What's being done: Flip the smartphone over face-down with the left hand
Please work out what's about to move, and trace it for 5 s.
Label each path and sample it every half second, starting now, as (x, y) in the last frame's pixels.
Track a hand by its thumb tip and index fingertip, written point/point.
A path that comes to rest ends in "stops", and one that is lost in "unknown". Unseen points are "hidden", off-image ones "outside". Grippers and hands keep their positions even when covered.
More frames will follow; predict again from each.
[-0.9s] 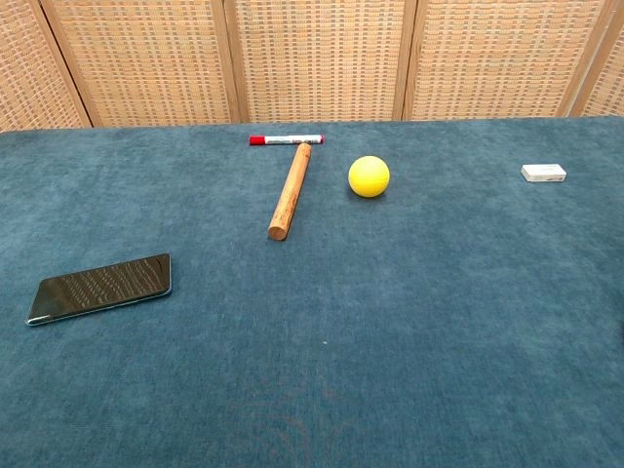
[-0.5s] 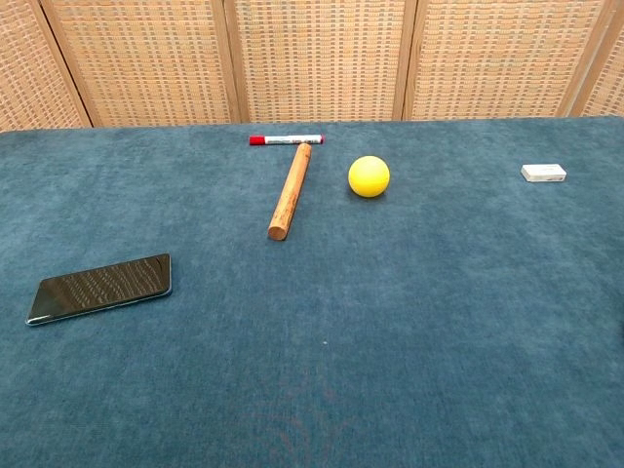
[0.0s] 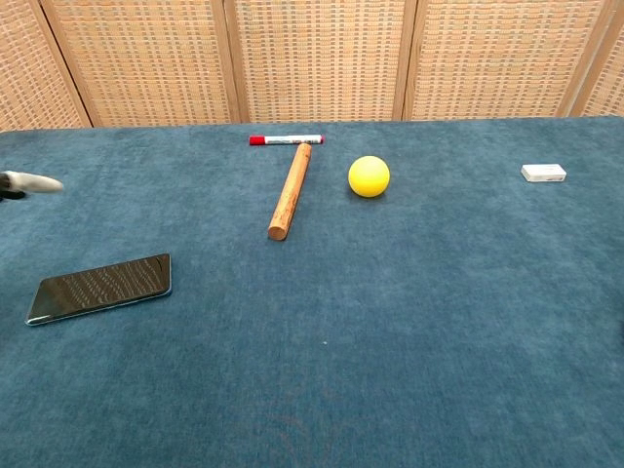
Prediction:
light blue smartphone: (102, 288) (102, 288) (103, 295) (103, 299) (103, 299) (103, 299) (103, 299) (103, 299) (104, 296) (108, 273) (118, 247)
left robot hand: (0, 239)/(62, 186) (96, 260)/(141, 223) (134, 286)/(183, 245) (148, 317)/(201, 232) (101, 322)/(149, 221) (78, 325)/(121, 245) (92, 334)/(132, 263) (98, 330)/(135, 263) (103, 324)/(136, 268) (100, 283)/(133, 256) (103, 235)/(133, 209)

